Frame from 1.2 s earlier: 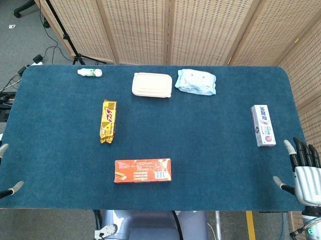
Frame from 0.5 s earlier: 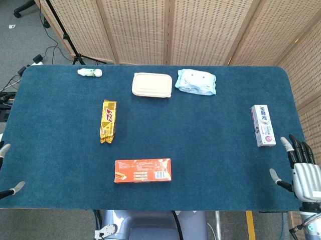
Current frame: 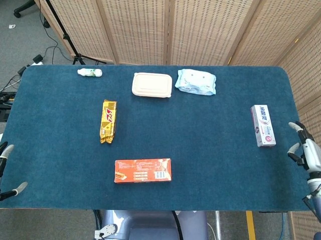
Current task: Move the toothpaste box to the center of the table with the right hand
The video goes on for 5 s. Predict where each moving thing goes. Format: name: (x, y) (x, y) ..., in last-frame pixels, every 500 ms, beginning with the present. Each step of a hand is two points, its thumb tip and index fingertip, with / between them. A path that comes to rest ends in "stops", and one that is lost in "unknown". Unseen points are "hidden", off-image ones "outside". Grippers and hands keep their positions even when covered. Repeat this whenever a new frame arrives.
white toothpaste box: (263, 125) (263, 125) (263, 125) (259, 126) (242, 129) (217, 134) (199, 138) (183, 142) (170, 146) (164, 148) (164, 148)
left robot hand: (27, 183)/(13, 145) (27, 182)/(13, 145) (26, 181)/(12, 143) (26, 181)/(12, 143) (26, 181)/(11, 143) (25, 180)/(9, 142) (24, 180)/(8, 142) (24, 179)/(8, 142) (24, 179)/(8, 141) (23, 179)/(6, 141) (25, 179)/(9, 141)
right robot hand: (298, 144)/(289, 124) (306, 129)/(297, 113) (285, 128)/(277, 116) (271, 129)/(262, 118) (254, 132)/(243, 122) (230, 136)/(218, 125) (212, 139)/(198, 129) (195, 142)/(181, 133) (182, 144)/(168, 135) (176, 144)/(166, 125) (192, 157)/(183, 124)

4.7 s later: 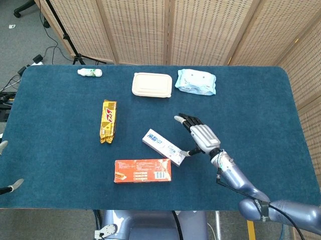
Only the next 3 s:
white toothpaste box: (164, 148) (164, 148) (164, 148) (158, 142) (149, 136) (143, 132) (142, 132)
right robot hand: (181, 152)/(175, 117) (200, 160)/(189, 129) (190, 165)/(176, 137) (177, 158)/(164, 128) (167, 149)/(158, 118) (163, 141)/(154, 110) (164, 139)/(154, 107)

